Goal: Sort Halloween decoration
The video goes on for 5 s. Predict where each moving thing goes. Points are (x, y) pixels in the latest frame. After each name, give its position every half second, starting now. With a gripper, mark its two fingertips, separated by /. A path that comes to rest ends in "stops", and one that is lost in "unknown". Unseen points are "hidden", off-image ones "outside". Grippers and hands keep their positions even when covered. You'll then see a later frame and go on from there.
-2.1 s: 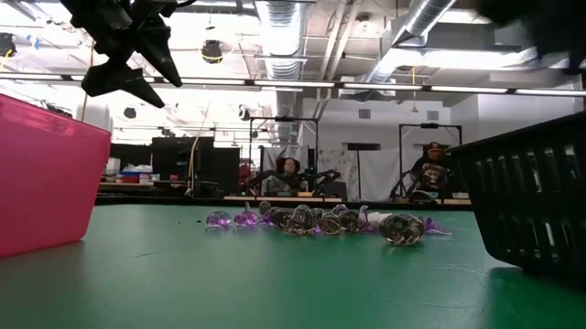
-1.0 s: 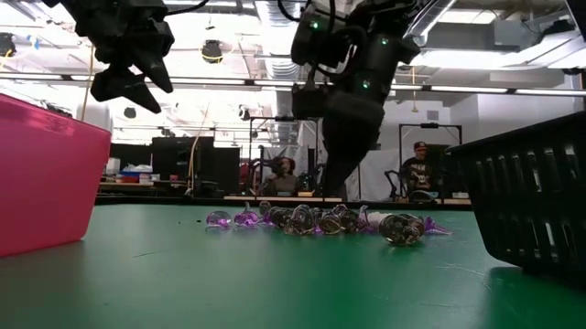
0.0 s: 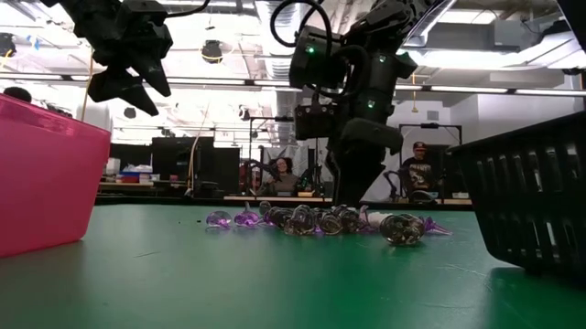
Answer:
small dark decoration: hidden hidden (342, 200) (351, 155) (413, 105) (539, 54) hidden hidden hidden hidden hidden
robot's right gripper: (344, 226)/(340, 224) (355, 228)/(353, 227) (336, 205)/(336, 205) (321, 153)/(322, 155) (384, 107)/(384, 110) outside outside outside (388, 96)/(406, 104) (360, 171)/(381, 175) (355, 212)/(386, 214)

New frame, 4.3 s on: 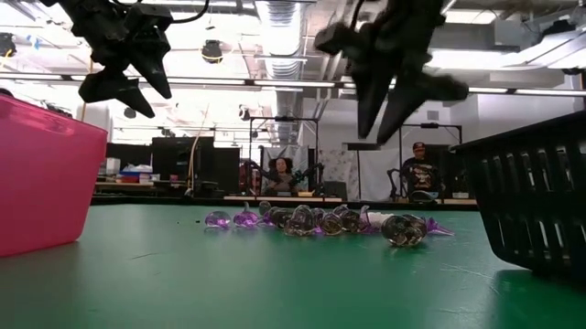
small white decoration: (376, 219) (376, 219) (376, 219) (381, 215) (416, 179) (501, 90) hidden hidden hidden hidden hidden
robot's right gripper: (359, 141)/(378, 147) (357, 209)/(387, 211) (358, 213)/(384, 214) (360, 233)/(383, 233) (384, 186)/(388, 187) outside outside outside (347, 94)/(358, 113) (323, 155)/(321, 162) (326, 214)/(324, 214)

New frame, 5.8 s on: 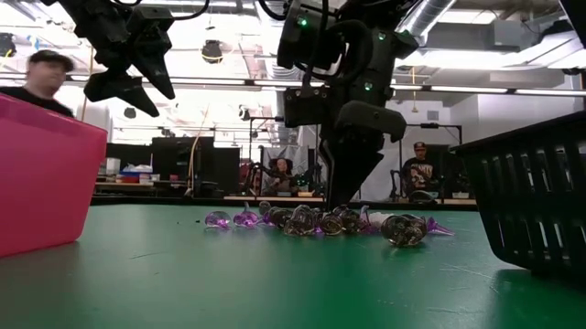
small pale decoration: hidden (333, 212) (335, 213) (337, 215) (339, 216) (360, 173) (453, 94) hidden hidden hidden hidden
robot's right gripper: (330, 216)/(327, 215) (341, 214)/(341, 214) (350, 171)/(350, 171) (339, 215)/(341, 215) (333, 222)/(336, 221) (346, 188)/(346, 189) outside outside outside (364, 55)/(372, 70) (286, 142)/(292, 149)

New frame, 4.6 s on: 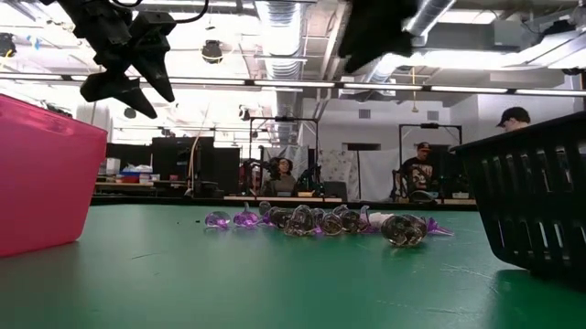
small pale decoration: hidden hidden hidden hidden hidden (320, 209) (444, 117) hidden hidden hidden hidden
robot's right gripper: (331, 59)/(339, 74) (286, 163)/(292, 168) (287, 206)/(293, 207) (287, 213)/(292, 213) (307, 225)/(310, 223) (314, 220)/(315, 220) (391, 122)/(391, 124) outside outside outside outside

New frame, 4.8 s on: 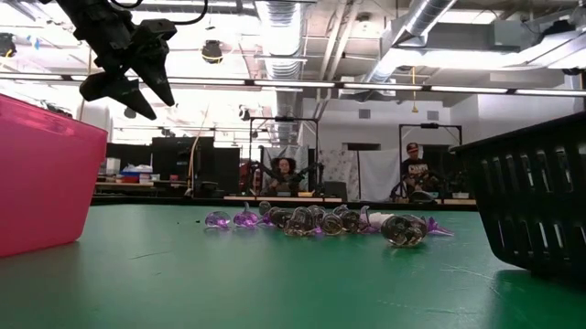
purple translucent decoration: hidden hidden hidden hidden hidden (331, 178) (222, 80) hidden hidden hidden hidden
robot's left gripper: (155, 118)/(171, 105) (155, 118)/(171, 106) (155, 118)/(171, 106) (153, 119)/(169, 107) (153, 119)/(169, 107) (153, 119)/(169, 107) (153, 119)/(169, 107) (152, 120)/(168, 108) (143, 124)/(159, 113) stops
robot's right gripper: outside outside (379, 151)/(385, 161) (384, 226)/(386, 227) (390, 227)/(390, 227) (346, 191)/(346, 191) (211, 69)/(211, 69) (146, 27)/(146, 27) outside (93, 51)/(111, 77) (245, 136)/(258, 143)

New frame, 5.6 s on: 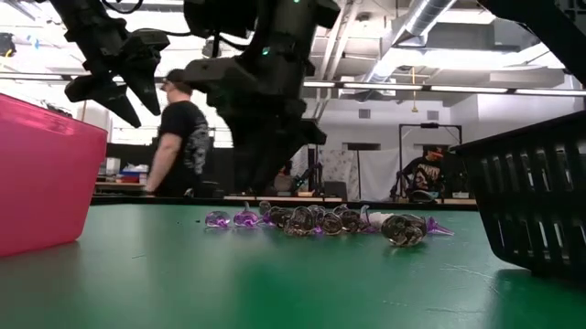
robot's right gripper: (239, 191)/(255, 194) (237, 218)/(253, 219) (250, 230)/(253, 230) (249, 188)/(252, 189) (254, 192)/(270, 193) (256, 192)/(270, 194) (263, 208)/(275, 208) (277, 224)/(284, 222) (287, 226)/(287, 225) (256, 135)/(256, 136) outside

